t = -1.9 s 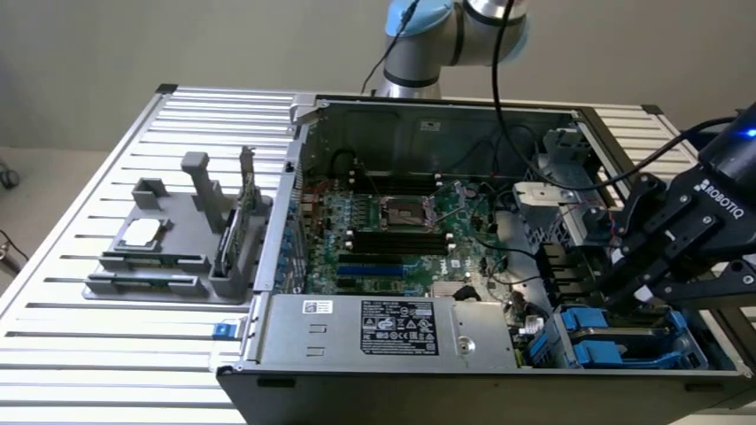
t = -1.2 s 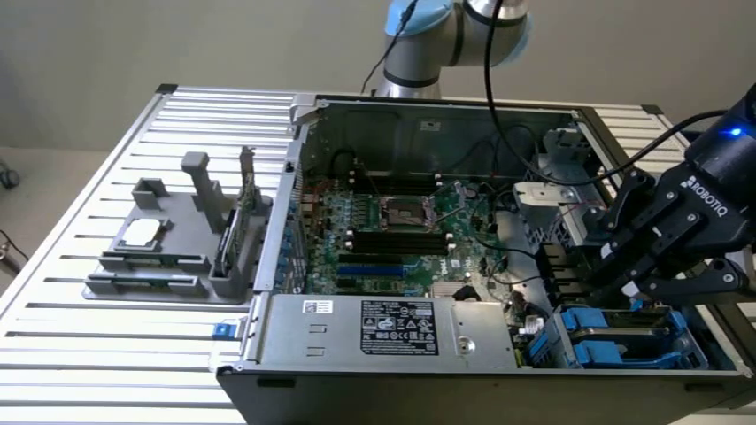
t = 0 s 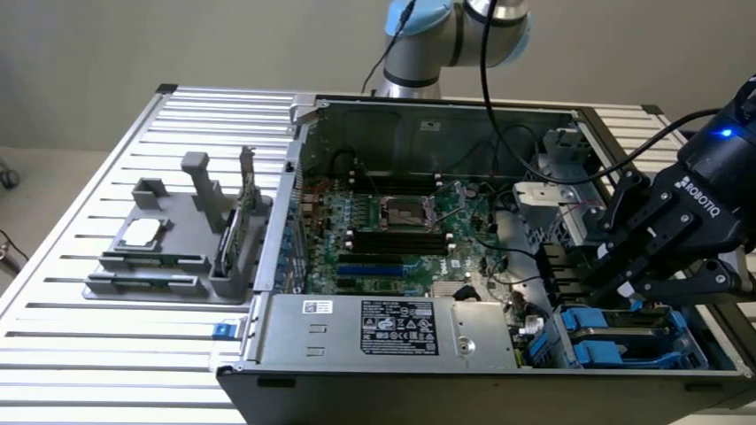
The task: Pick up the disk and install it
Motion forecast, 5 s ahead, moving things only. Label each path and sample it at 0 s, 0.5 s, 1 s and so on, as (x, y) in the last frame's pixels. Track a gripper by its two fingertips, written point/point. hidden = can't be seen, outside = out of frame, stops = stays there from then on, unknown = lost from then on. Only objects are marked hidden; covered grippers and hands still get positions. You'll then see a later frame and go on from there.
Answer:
small dark disk drive: (588, 290) (587, 289) (587, 282) (587, 272) (591, 265) (597, 259) (602, 259) (608, 259) (611, 260) (615, 262) (619, 263)
gripper: (593, 309)/(584, 291) (593, 309)/(584, 291) (589, 299)/(581, 281) (592, 288)/(583, 270) (597, 283)/(589, 266) (603, 277)/(594, 261) (608, 277)/(600, 260) (614, 276)/(606, 260) (620, 274)/(612, 258) (625, 274)/(616, 257) (627, 274)/(618, 258)

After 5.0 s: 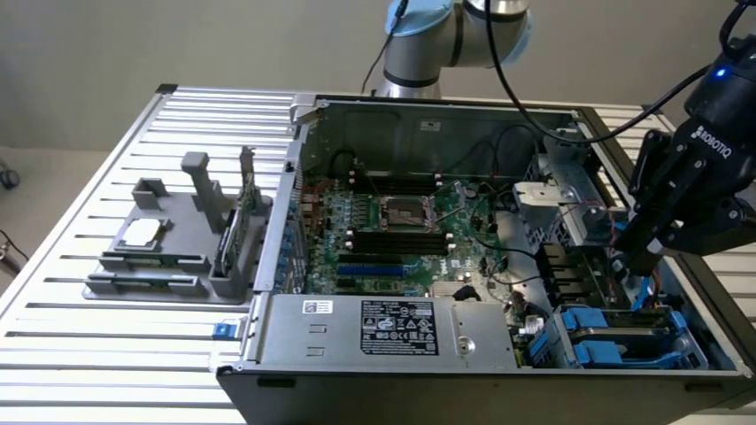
small dark disk drive: (619, 263) (619, 264) (620, 265) (620, 266) (619, 266) (617, 266) (614, 268) (612, 269) (610, 271) (611, 272) (612, 282)
gripper: (627, 274)/(618, 258) (628, 274)/(619, 258) (628, 275)/(620, 259) (629, 276)/(621, 260) (628, 278)/(620, 262) (626, 276)/(621, 266) (625, 275)/(622, 270) (623, 277)/(621, 272) (616, 279)/(613, 274) (617, 281)/(614, 275) (617, 286)/(614, 281)

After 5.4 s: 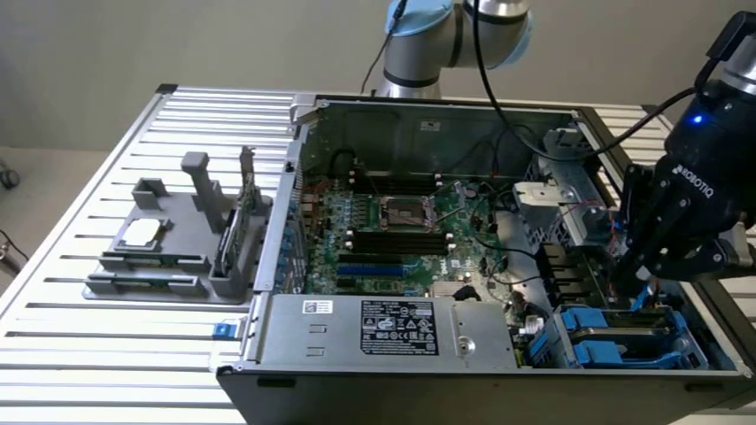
small dark disk drive: (614, 290) (616, 297) (616, 303) (615, 308) (614, 308) (614, 308) (614, 310) (614, 311) (614, 312) stops
gripper: (617, 294)/(614, 288) (619, 301)/(615, 295) (620, 309)/(616, 303) (616, 311)/(613, 305) (615, 311)/(612, 305) (615, 312)/(612, 306) (616, 313)/(613, 307) (616, 313)/(613, 307) (616, 313)/(613, 308) (616, 315)/(613, 309) (618, 321)/(615, 315)

